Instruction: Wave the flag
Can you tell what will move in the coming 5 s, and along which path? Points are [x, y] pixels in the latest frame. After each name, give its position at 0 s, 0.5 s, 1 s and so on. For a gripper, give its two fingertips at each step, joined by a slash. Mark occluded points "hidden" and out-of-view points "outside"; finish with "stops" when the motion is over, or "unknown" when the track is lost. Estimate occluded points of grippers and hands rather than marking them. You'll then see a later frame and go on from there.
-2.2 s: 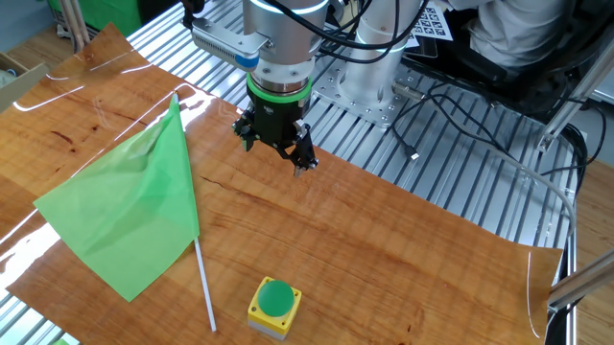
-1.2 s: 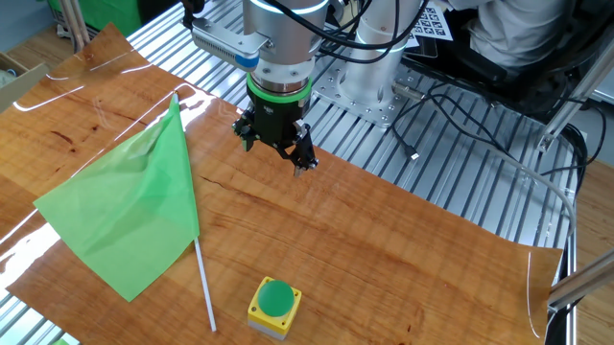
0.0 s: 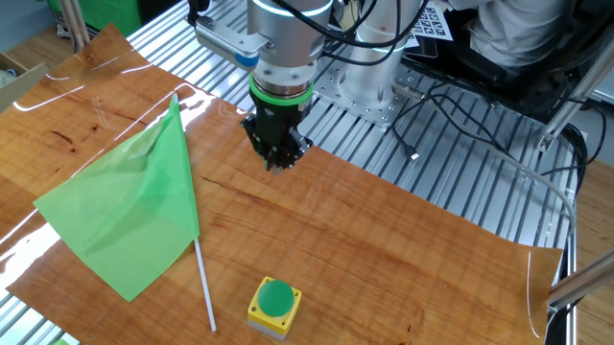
gripper: [279, 172]/[269, 166] [275, 170]/[275, 170] [275, 173]/[275, 173] [267, 190]/[267, 190] [255, 205]/[255, 205] [237, 220]/[237, 220] [217, 232]/[217, 232] [207, 238]/[207, 238] [208, 239]/[208, 239] stops

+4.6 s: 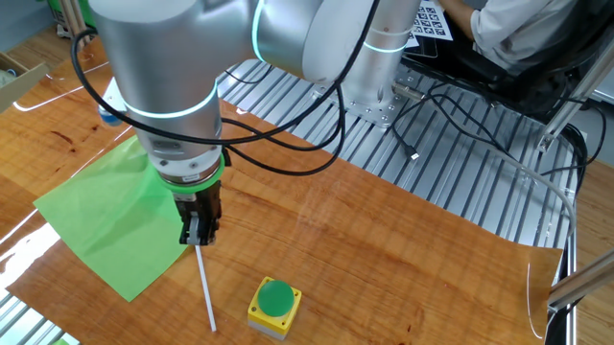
gripper: [210, 242]/[210, 242] [211, 242]/[211, 242] [210, 244]/[210, 244] [211, 241]/[211, 241] [211, 241]/[211, 241] [211, 254]/[211, 254] [209, 264]/[217, 254] [201, 274]/[216, 258] [200, 277]/[216, 263] [199, 282]/[215, 267] [198, 286]/[214, 272]

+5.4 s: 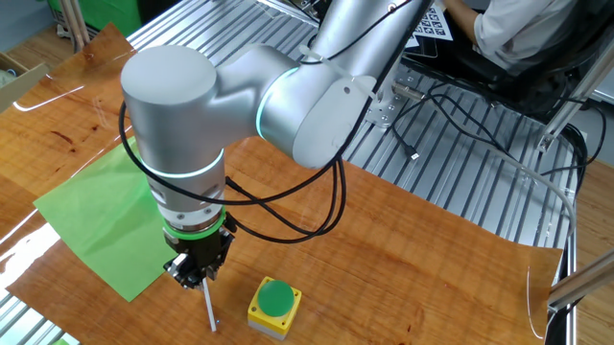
gripper: [201, 286]/[211, 278] [201, 286]/[211, 278] [201, 286]/[211, 278] [201, 286]/[211, 278] [201, 286]/[210, 278] [183, 286]/[198, 272] [185, 291]/[201, 275] [184, 297]/[209, 275] [191, 296]/[215, 273] [192, 296]/[216, 274] [197, 293]/[213, 278]

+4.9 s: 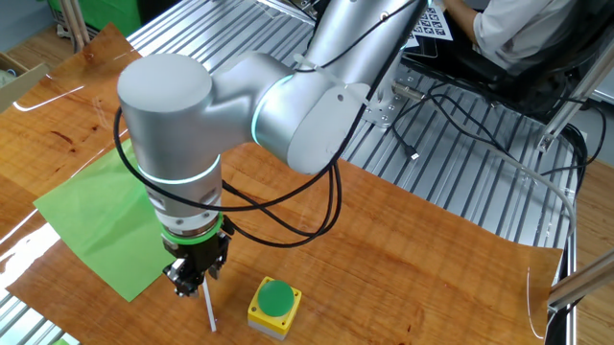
green flag with white pole: [129, 211] [122, 215] [101, 220] [84, 220] [78, 220] [68, 221] [64, 210] [61, 190] [69, 208] [77, 226] [100, 251]
gripper: [197, 293]/[213, 278] [200, 290]/[211, 279] [204, 287]/[205, 285] [202, 288]/[204, 286] [202, 277]/[204, 275] [203, 259]/[204, 256] [206, 236]/[207, 233] [211, 213]/[212, 210] [223, 195]/[223, 193] [243, 178]/[242, 176] [263, 164]/[262, 162]

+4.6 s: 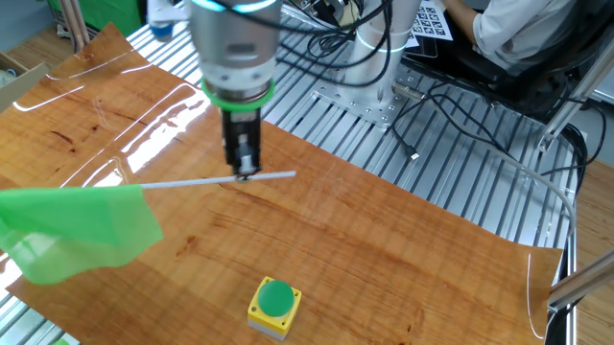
green flag with white pole: [77, 226] [106, 257] [134, 287] [157, 289] [172, 289] [129, 272] [106, 224] [106, 197] [106, 206] [124, 251] [149, 289]
gripper: [248, 174]/[247, 172] [267, 161]/[265, 160] [280, 151]/[278, 149] [286, 146]/[284, 145] [284, 148]/[281, 147] [281, 151]/[279, 149] stops

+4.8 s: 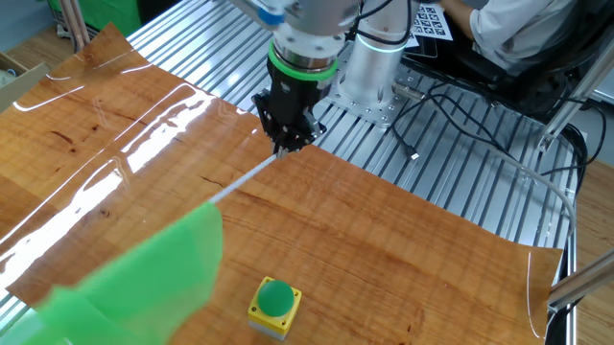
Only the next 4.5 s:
green flag with white pole: [140, 287] [162, 291] [184, 295] [163, 293] [160, 301] [160, 303] [182, 292] [186, 289] stops
gripper: [280, 154]/[278, 152] [280, 153]/[278, 151] [281, 153]/[278, 151] [279, 153]/[276, 152] [268, 165]/[266, 164] [264, 171]/[262, 170] [282, 158]/[280, 157] [292, 150]/[290, 149] stops

